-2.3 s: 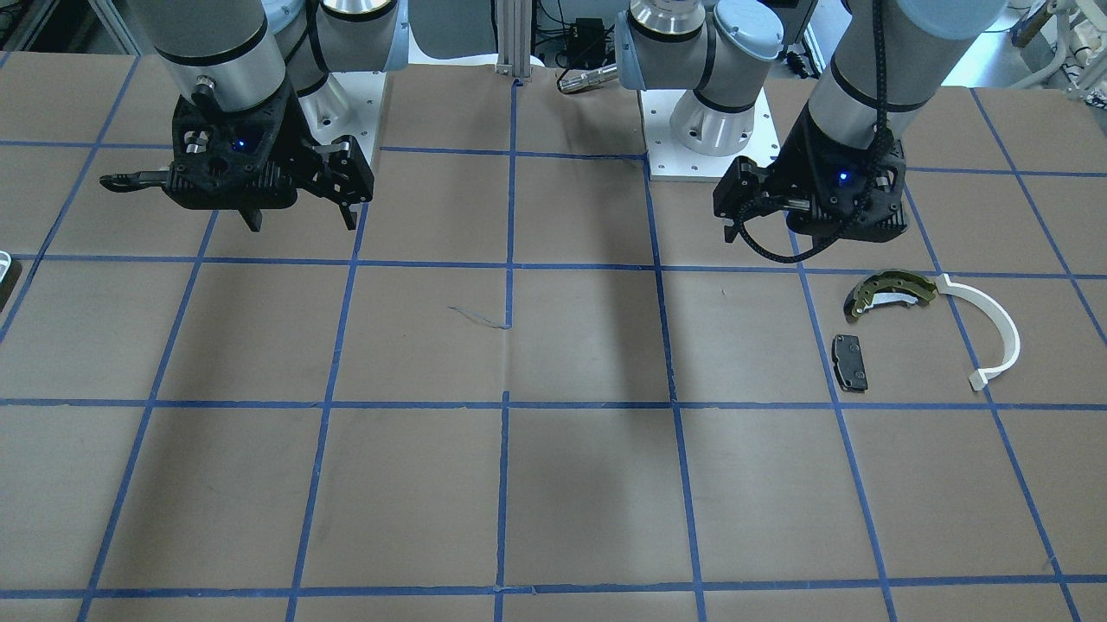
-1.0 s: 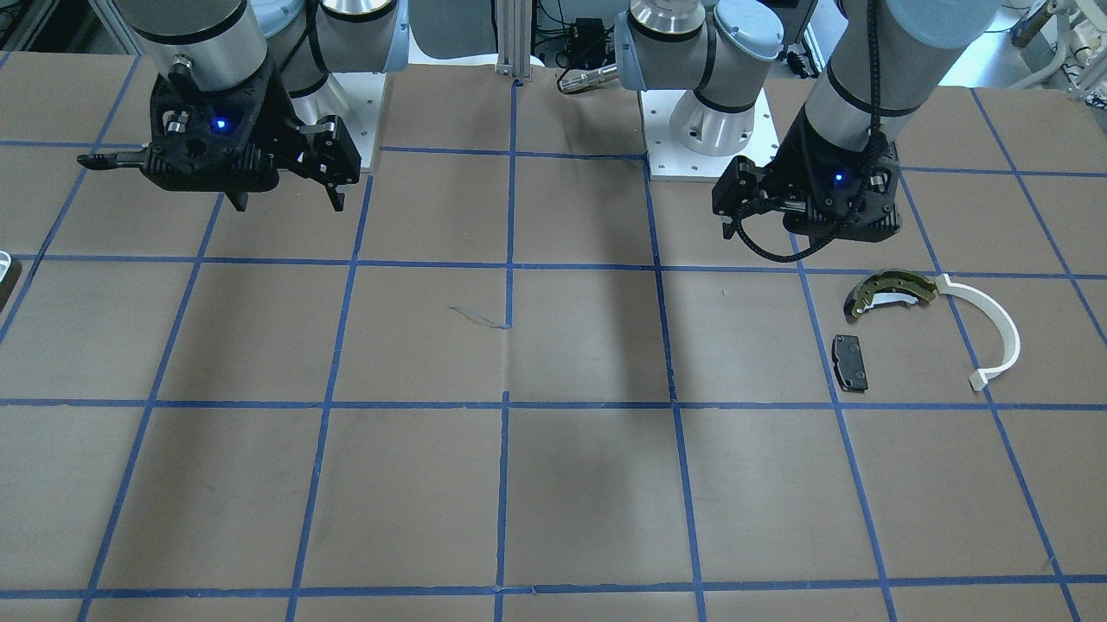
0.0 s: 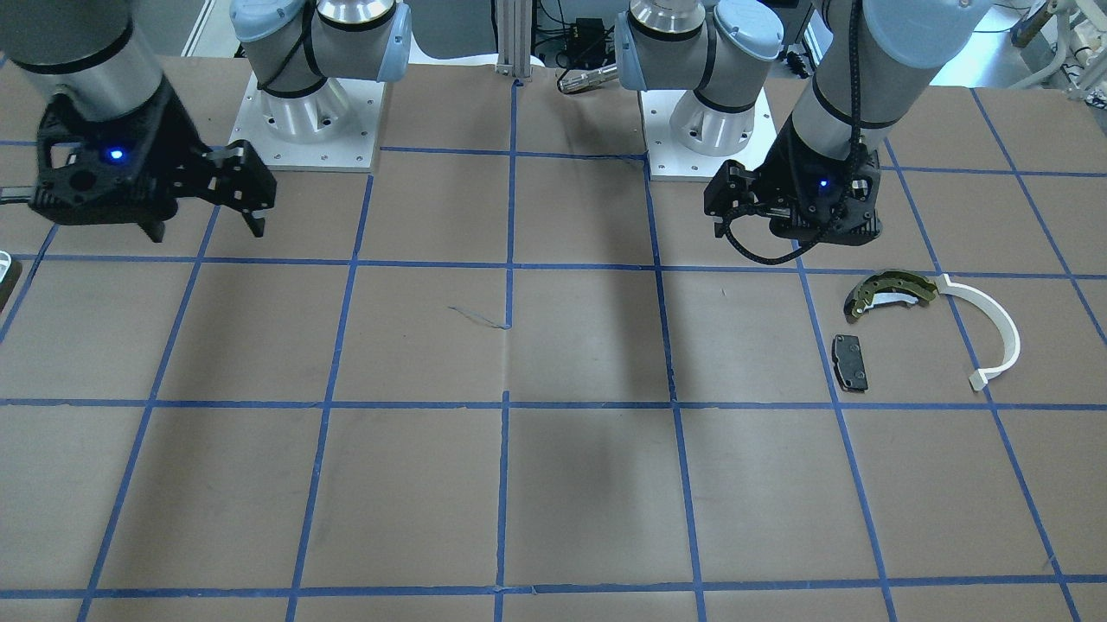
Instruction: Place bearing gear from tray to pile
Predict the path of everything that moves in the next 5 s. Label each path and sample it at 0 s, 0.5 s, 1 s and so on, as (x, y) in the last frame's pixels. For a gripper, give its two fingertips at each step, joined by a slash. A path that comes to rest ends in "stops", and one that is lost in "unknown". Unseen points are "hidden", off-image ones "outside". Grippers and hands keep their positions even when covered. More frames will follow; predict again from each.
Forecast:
robot's right gripper: (253, 229)/(161, 234) (52, 241)/outside outside outside outside outside outside outside outside outside outside

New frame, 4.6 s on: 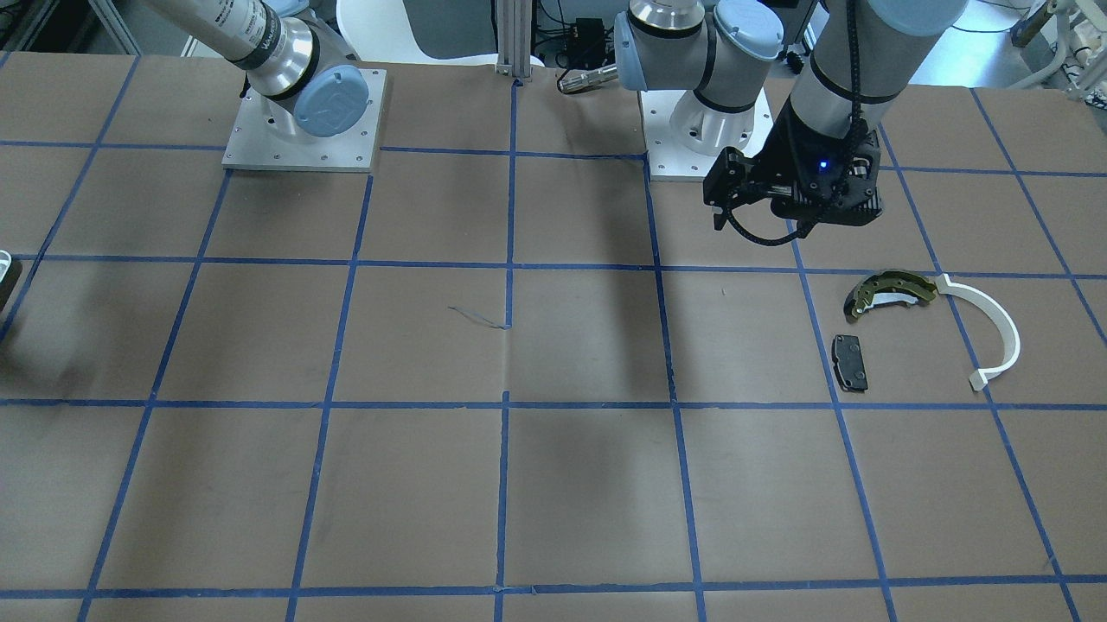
robot's left gripper: (795, 234)/(720, 226) (793, 238)/(719, 230) (794, 238)/(719, 231) (797, 240)/(720, 232) (797, 243)/(721, 235) (792, 241)/(717, 234) (794, 234)/(719, 226) (791, 237)/(717, 229) (770, 258)/(699, 249) (683, 300)/(616, 289) (625, 335)/(563, 323)
robot's right gripper: outside outside outside outside (124, 384)/(108, 397) (383, 389)/(366, 398) (540, 346)/(525, 350) (546, 351)/(509, 357) (412, 361)/(340, 369) (176, 335)/(96, 333) (30, 306)/outside

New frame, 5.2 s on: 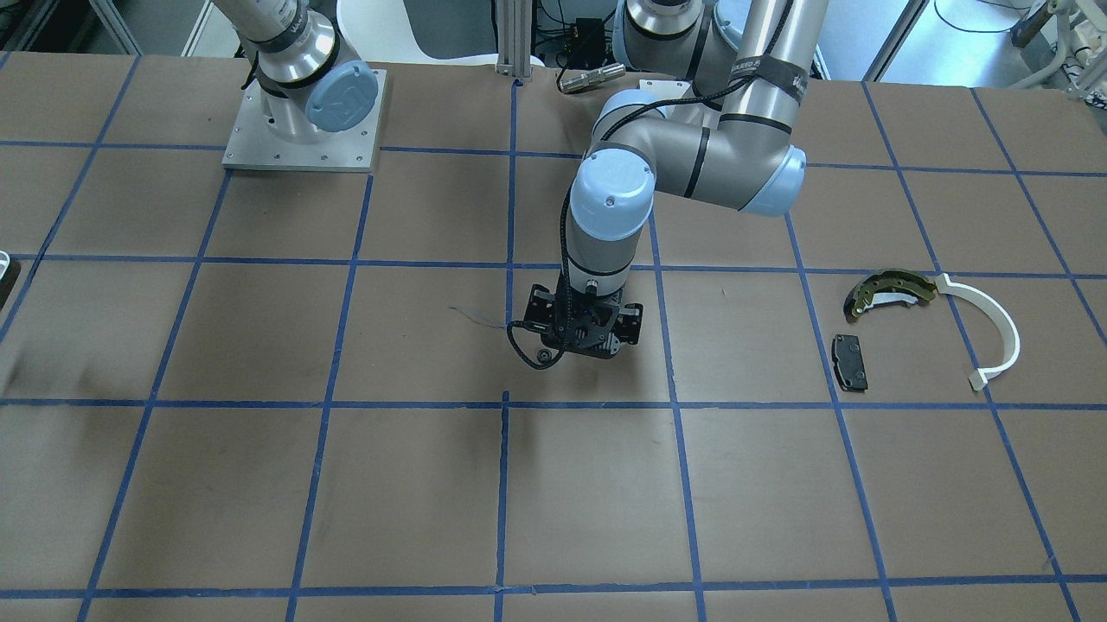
robot's left gripper: (609, 349)/(549, 337) (590, 362)/(535, 349) (576, 362)/(534, 352) (571, 362)/(536, 354) (562, 362)/(544, 357) (570, 366)/(555, 363) (700, 377)/(682, 374) (871, 367)/(853, 365) (940, 352)/(924, 350) (925, 364)/(910, 361) (907, 358)/(893, 356)
robot's right gripper: outside outside outside outside outside outside outside outside outside (61, 336)/(42, 336) (267, 337)/(250, 337)

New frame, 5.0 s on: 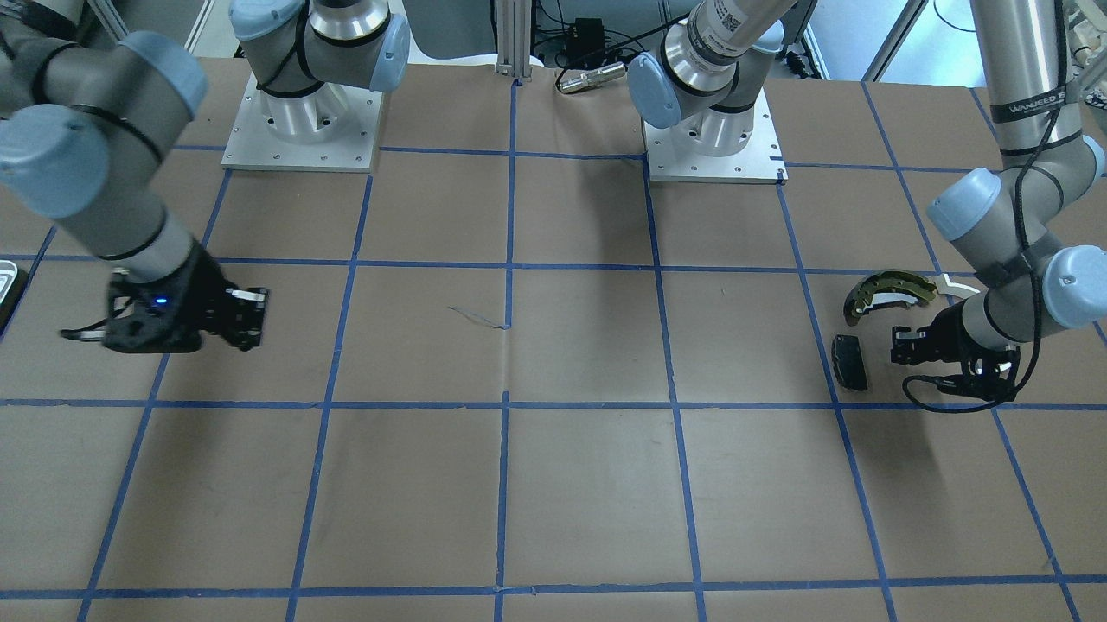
robot's left gripper: (907, 359)/(893, 357) (908, 351)/(894, 349) (935, 355)/(887, 350) (939, 379)/(874, 373) (823, 388)/(754, 383) (672, 364)/(605, 365) (605, 345)/(543, 347) (581, 344)/(522, 346) (574, 340)/(519, 342) (565, 341)/(522, 343) (548, 342)/(535, 343)
robot's right gripper: (253, 337)/(236, 337) (449, 329)/(432, 330) (536, 324)/(521, 325) (543, 336)/(494, 340) (450, 315)/(383, 316) (396, 249)/(315, 248) (363, 232)/(276, 228) (334, 236)/(246, 233) (343, 236)/(255, 237) (331, 244)/(243, 244) (305, 250)/(215, 251)

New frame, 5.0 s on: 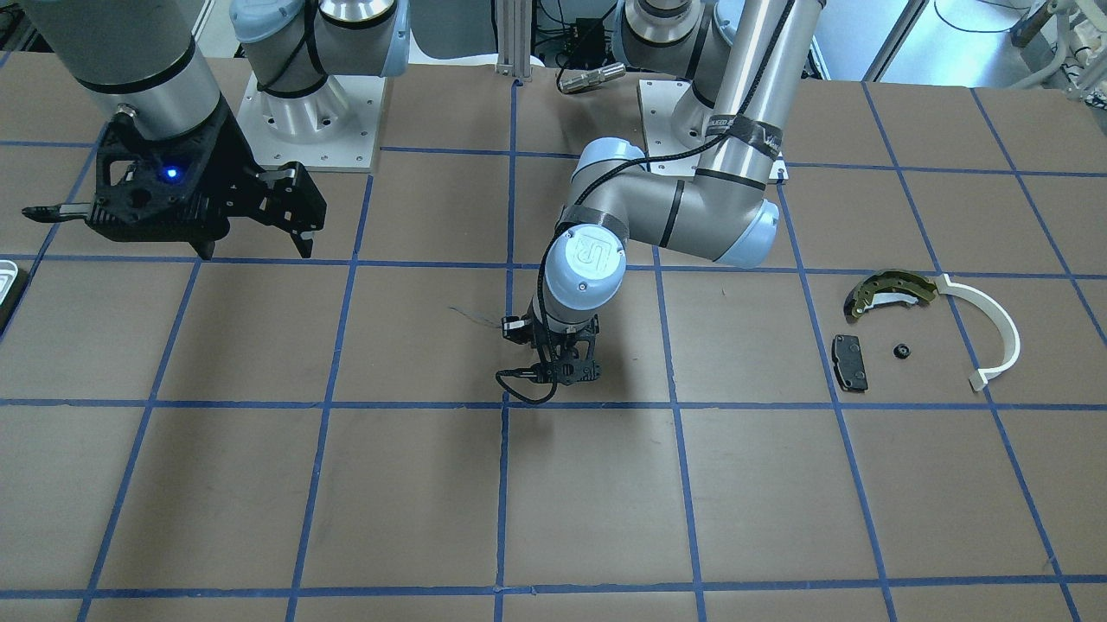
robot's left gripper: (548, 342)/(535, 343) (573, 357)/(559, 358) (741, 369)/(725, 370) (932, 365)/(917, 363) (973, 364)/(960, 360) (959, 364)/(947, 360) (937, 363)/(926, 359) stops

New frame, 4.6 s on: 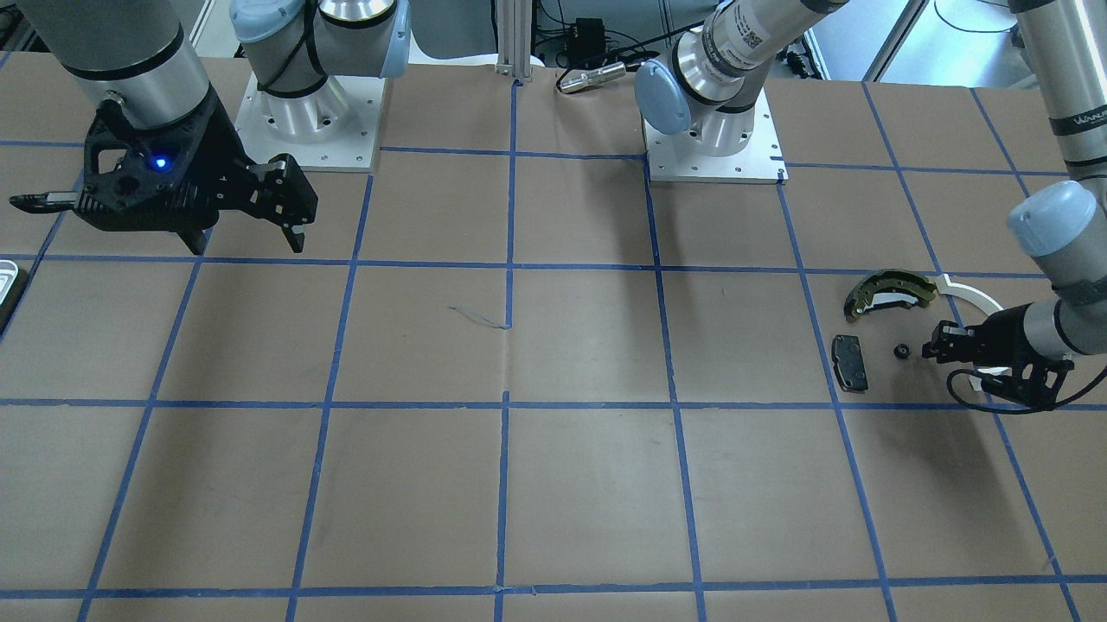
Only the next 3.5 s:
robot's left gripper: (934, 356)/(923, 352) (930, 358)/(919, 354) (935, 359)/(915, 352) (966, 366)/(919, 355) (950, 374)/(889, 367) (845, 329)/(770, 323) (797, 272)/(715, 265) (785, 244)/(706, 237)

